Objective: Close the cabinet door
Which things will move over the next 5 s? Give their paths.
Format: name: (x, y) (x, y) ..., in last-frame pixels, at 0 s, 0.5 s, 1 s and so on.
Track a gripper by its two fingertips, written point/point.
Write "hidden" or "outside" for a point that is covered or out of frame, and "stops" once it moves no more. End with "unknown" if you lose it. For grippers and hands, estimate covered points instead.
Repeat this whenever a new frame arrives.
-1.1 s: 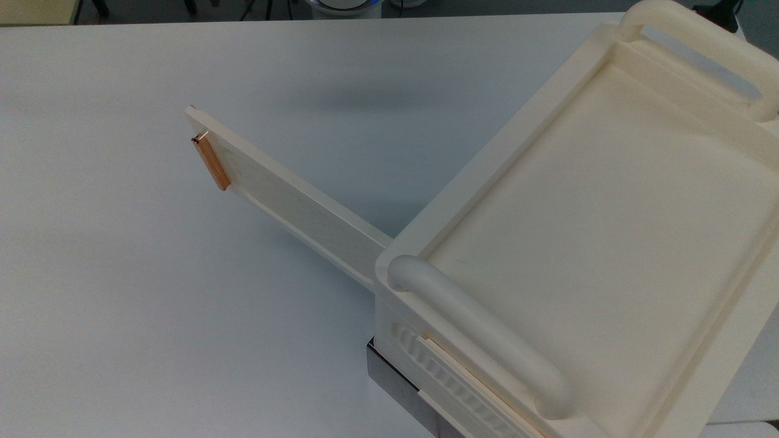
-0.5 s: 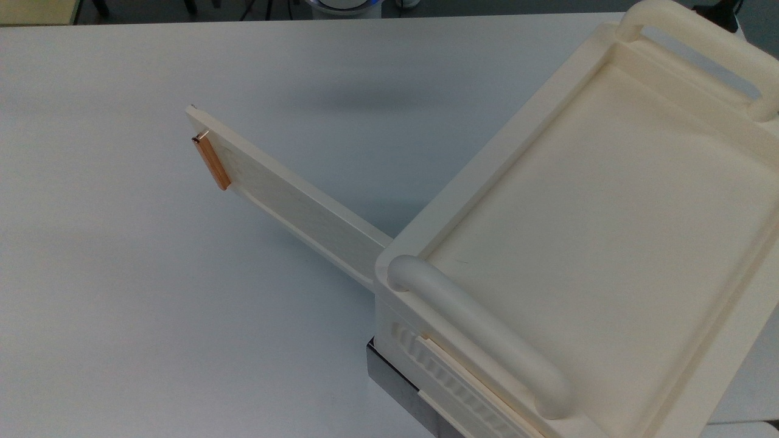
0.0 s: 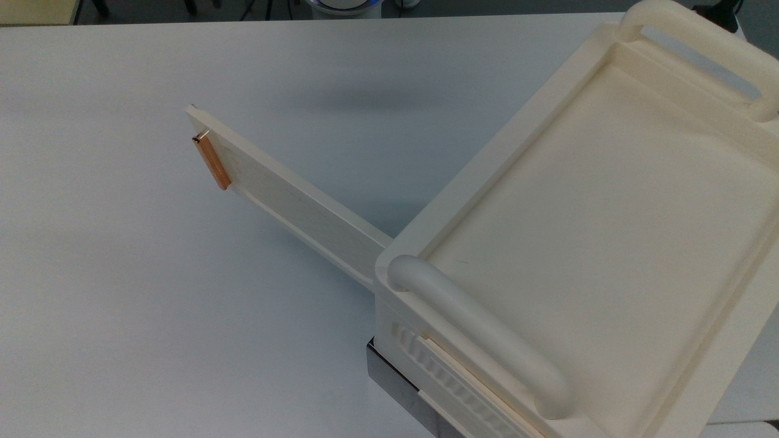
cream cabinet door with copper handle: (296, 207) (296, 207) (296, 207) (296, 207) (296, 207) (296, 207) (306, 198) (329, 182) (385, 163) (442, 166) (467, 174)
gripper: (221, 4)/(294, 2) (217, 10)/(291, 8) (202, 39)/(250, 40) (160, 77)/(160, 77) (97, 141)/(97, 141) (125, 182)/(125, 182) (165, 185)/(165, 185) (238, 126)/(238, 126) (312, 108)/(313, 107) (393, 107)/(394, 107) (489, 160)/(490, 159)

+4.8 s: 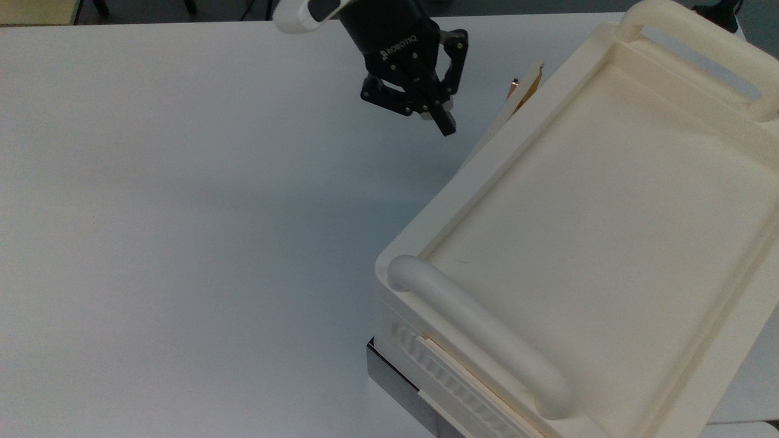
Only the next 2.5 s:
gripper: (450, 130)/(450, 130) (497, 164)/(498, 164) (473, 150)/(474, 149) (324, 59)/(345, 54) outside outside

